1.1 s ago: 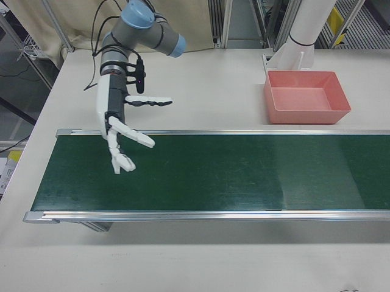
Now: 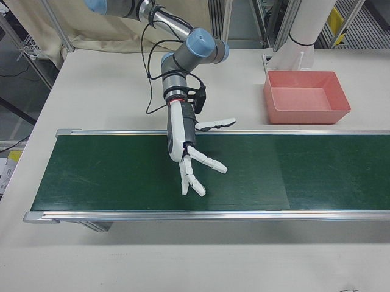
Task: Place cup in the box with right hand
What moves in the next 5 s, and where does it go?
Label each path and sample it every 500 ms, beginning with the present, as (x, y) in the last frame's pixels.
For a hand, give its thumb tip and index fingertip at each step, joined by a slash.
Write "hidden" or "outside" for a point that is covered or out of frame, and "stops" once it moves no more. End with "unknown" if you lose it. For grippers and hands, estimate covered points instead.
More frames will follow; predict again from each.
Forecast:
blue plastic cup: hidden hidden hidden hidden (389, 161) (363, 160) (328, 160) (296, 160) (264, 159) (233, 159) (244, 132)
white five-fingered robot hand: (235, 121)/(226, 170) (238, 127)/(228, 176) (242, 132)/(233, 178) (247, 136)/(239, 180) (252, 140)/(244, 183) (254, 139)/(247, 182) (255, 136)/(248, 182) (252, 139)/(245, 182) (247, 144)/(241, 180) (243, 149)/(237, 179) (257, 120)/(262, 151)

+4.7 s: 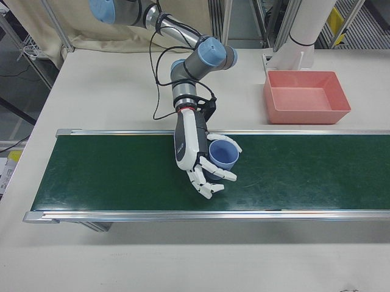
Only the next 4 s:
blue plastic cup: (222, 159) (256, 118) (282, 90) (292, 84) (303, 78) (305, 89) (301, 104) stops
white five-fingered robot hand: (241, 151)/(236, 178) (266, 104)/(276, 136) (285, 73)/(305, 106) (294, 68)/(314, 98) (303, 64)/(324, 90) (311, 57)/(330, 85) (299, 56)/(311, 90) (256, 69)/(259, 106) (215, 82)/(210, 122)

